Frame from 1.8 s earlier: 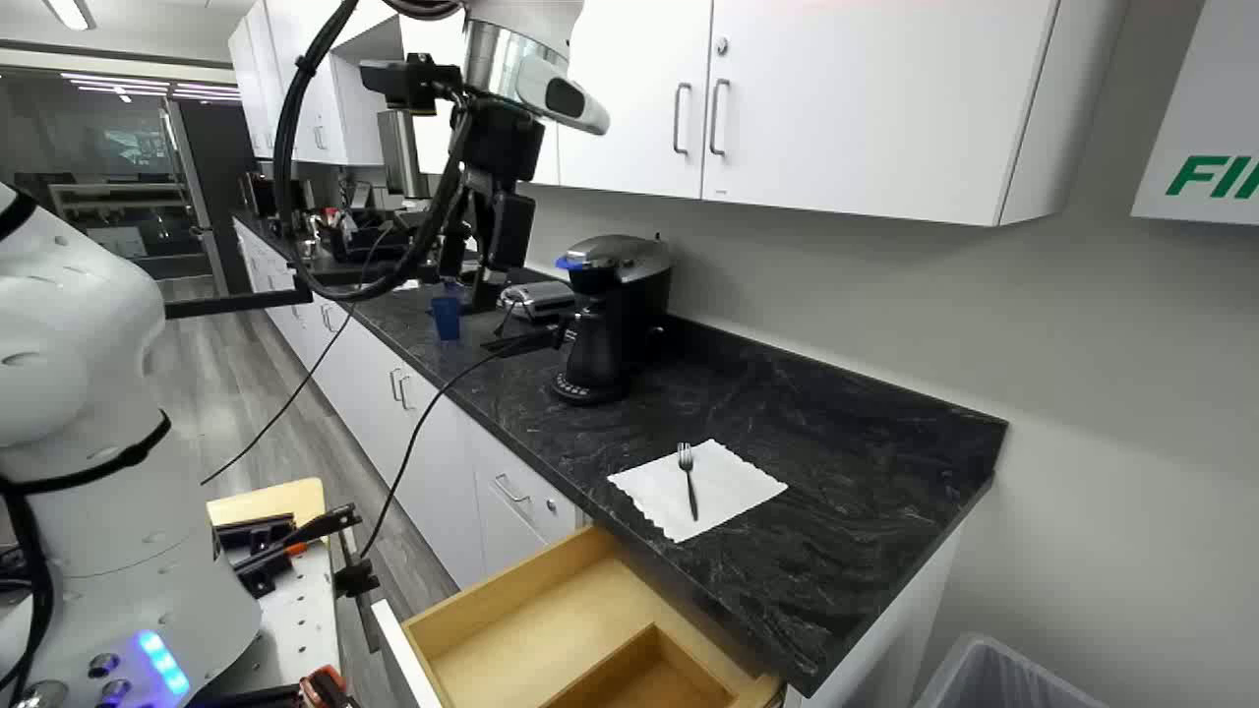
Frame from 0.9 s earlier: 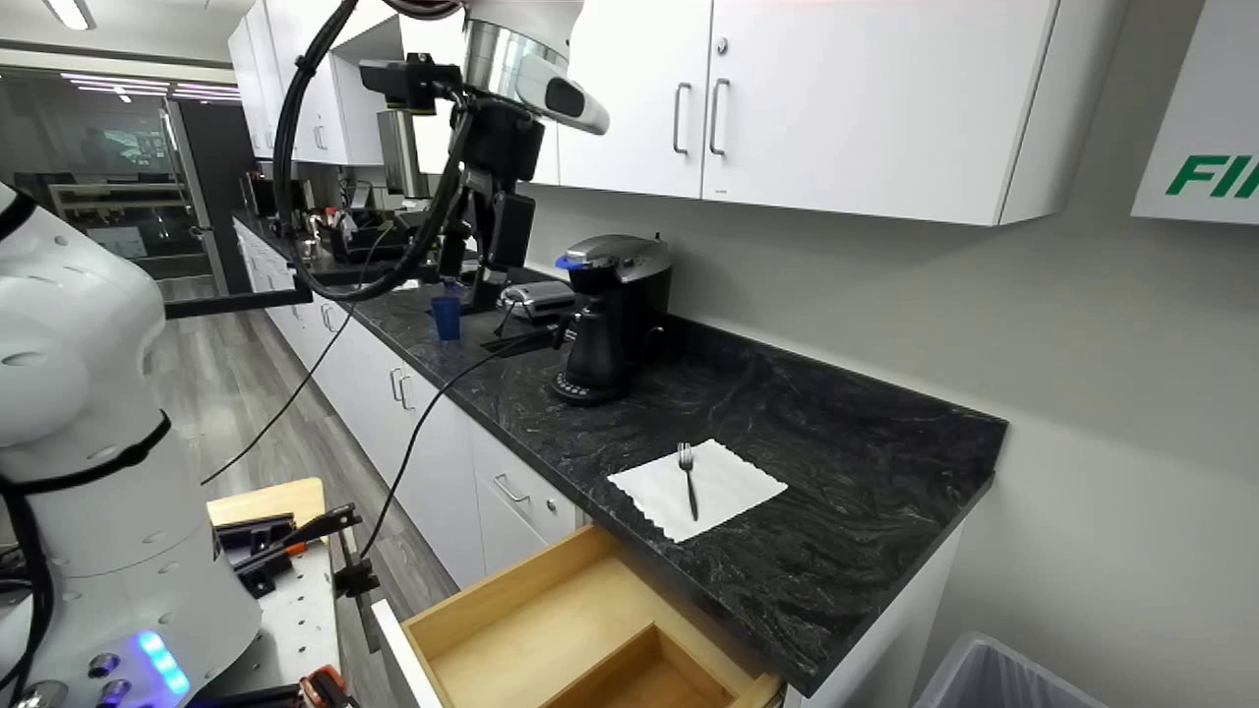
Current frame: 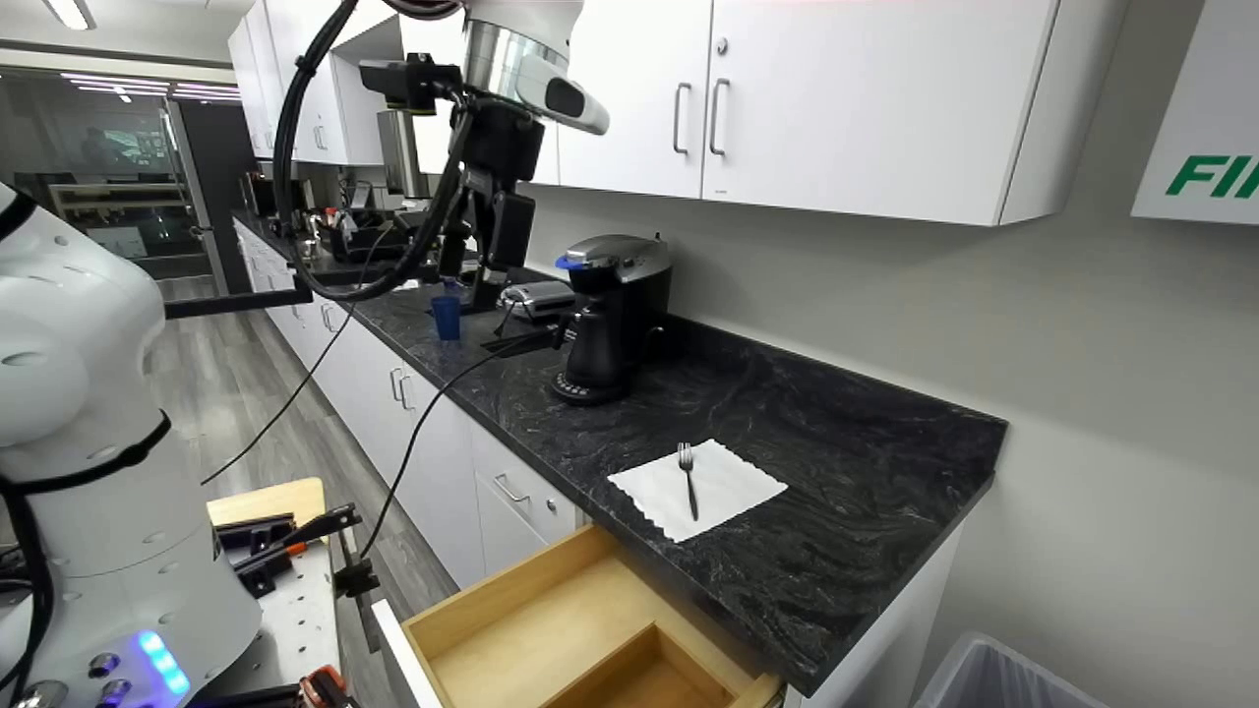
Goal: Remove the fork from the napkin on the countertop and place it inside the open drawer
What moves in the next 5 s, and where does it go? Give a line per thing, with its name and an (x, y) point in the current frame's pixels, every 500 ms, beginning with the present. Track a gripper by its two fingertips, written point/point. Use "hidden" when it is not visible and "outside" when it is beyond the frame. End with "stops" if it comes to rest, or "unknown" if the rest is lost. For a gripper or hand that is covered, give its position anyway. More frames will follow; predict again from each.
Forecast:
gripper: (484, 306)/(452, 278) (485, 309)/(451, 280) (507, 322)/(465, 298) (567, 358)/(521, 341) (617, 327)/(567, 316) (651, 341)/(602, 332) (656, 382)/(608, 369) (654, 417)/(606, 400) (653, 419)/(605, 403) (680, 445)/(630, 436) (700, 460)/(652, 451)

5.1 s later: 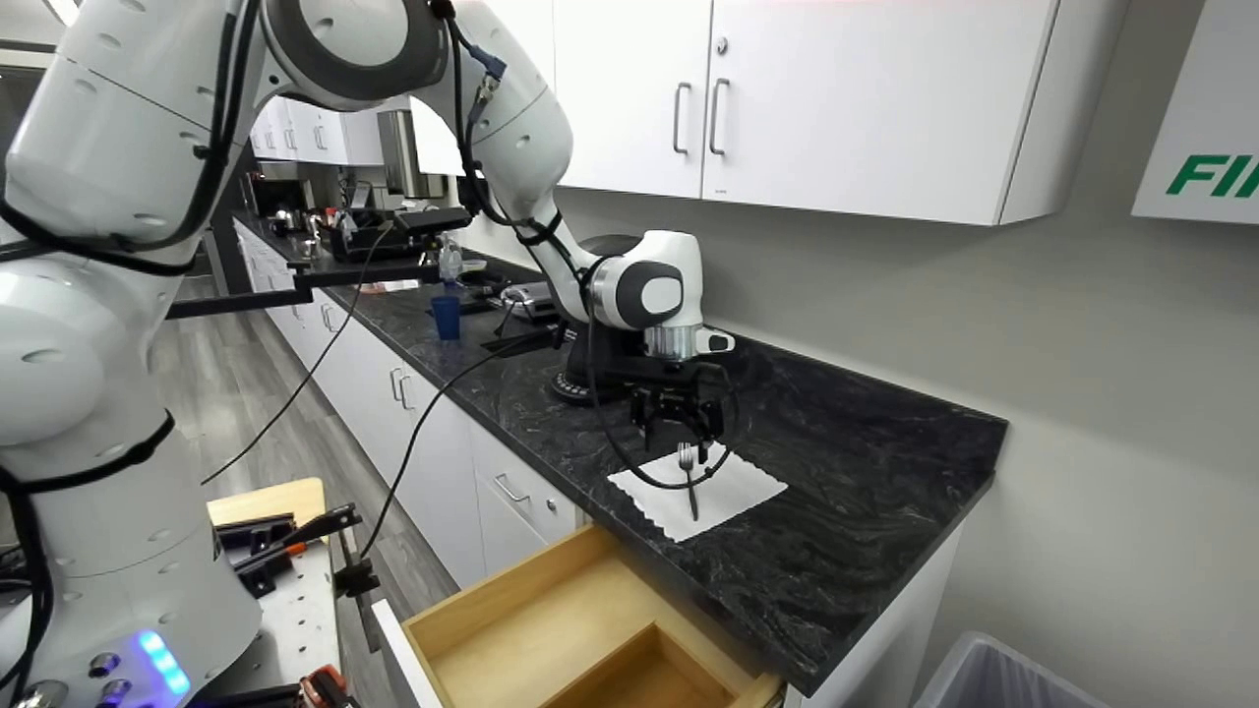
gripper: (703, 461)/(654, 452) (714, 466)/(667, 458) (717, 472)/(671, 464) (727, 472)/(680, 464) (720, 479)/(672, 468) (720, 479)/(671, 469) (714, 482)/(674, 475) (702, 484)/(686, 482) (697, 485)/(693, 484) (703, 481)/(699, 481) (704, 472)/(700, 471)

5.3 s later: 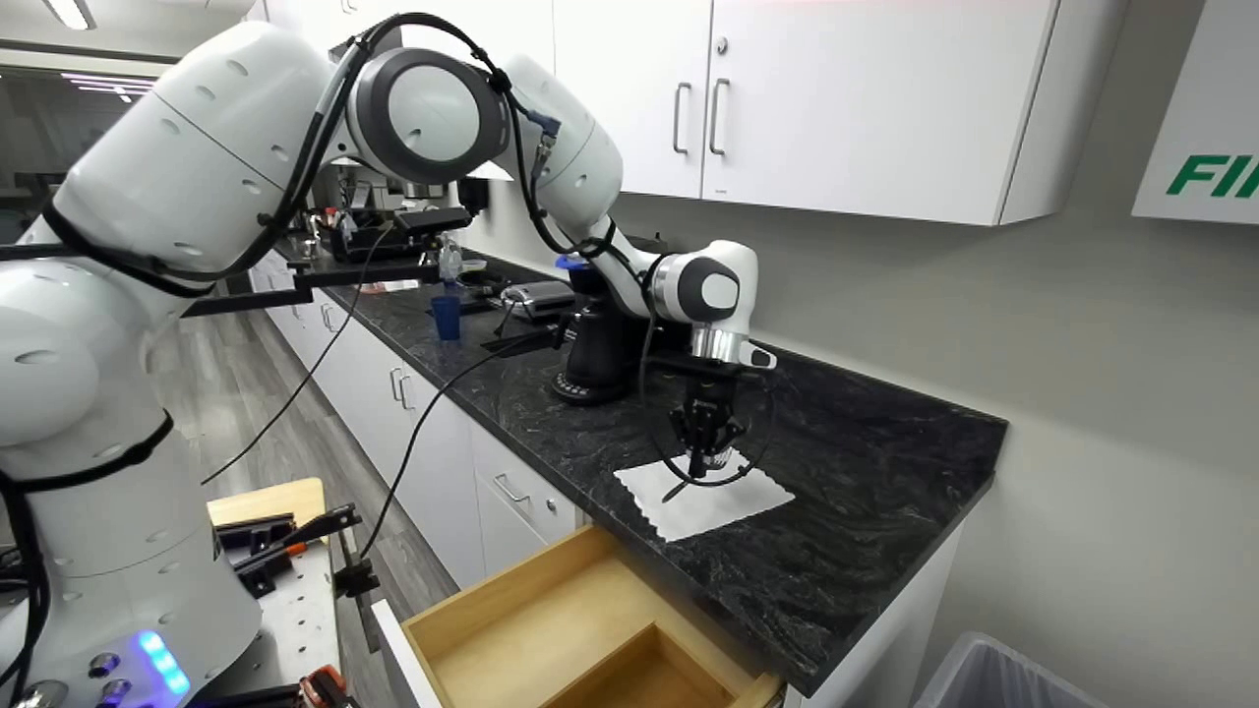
metal fork: (696, 474) (685, 459) (665, 444) (650, 439) (637, 447) (627, 454) (639, 457) (640, 494) (635, 543) (634, 587) (644, 611)
gripper: (701, 478)/(697, 476) (689, 466)/(686, 465) (666, 449)/(662, 448) (649, 443)/(646, 442) (633, 455)/(629, 453) (629, 458)/(625, 456) (634, 459)/(630, 457) (645, 502)/(642, 499) (631, 562)/(628, 559) (633, 589)/(629, 586) (643, 618)/(639, 615)

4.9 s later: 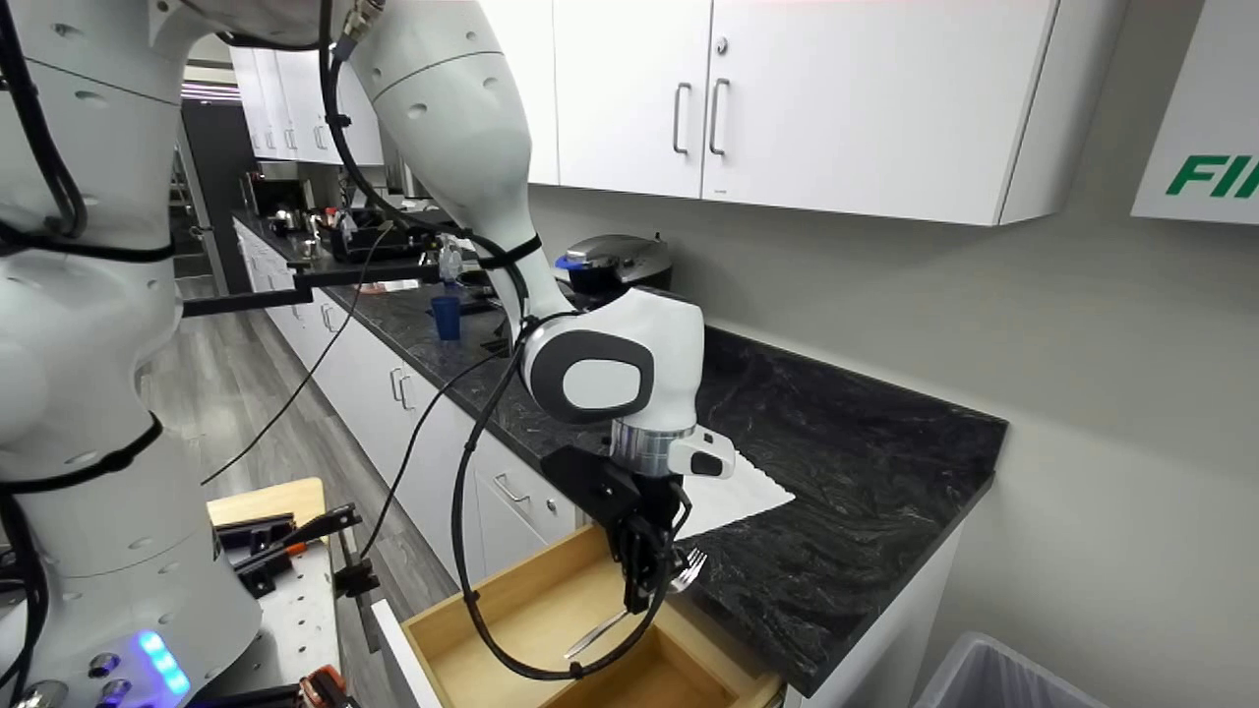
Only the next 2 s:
metal fork: (641, 604) (651, 631) (648, 640) hidden hidden
gripper: (640, 609)/(636, 606) (650, 640)/(646, 636) (646, 648)/(643, 644) (657, 659)/(633, 631) (670, 669)/(625, 616)

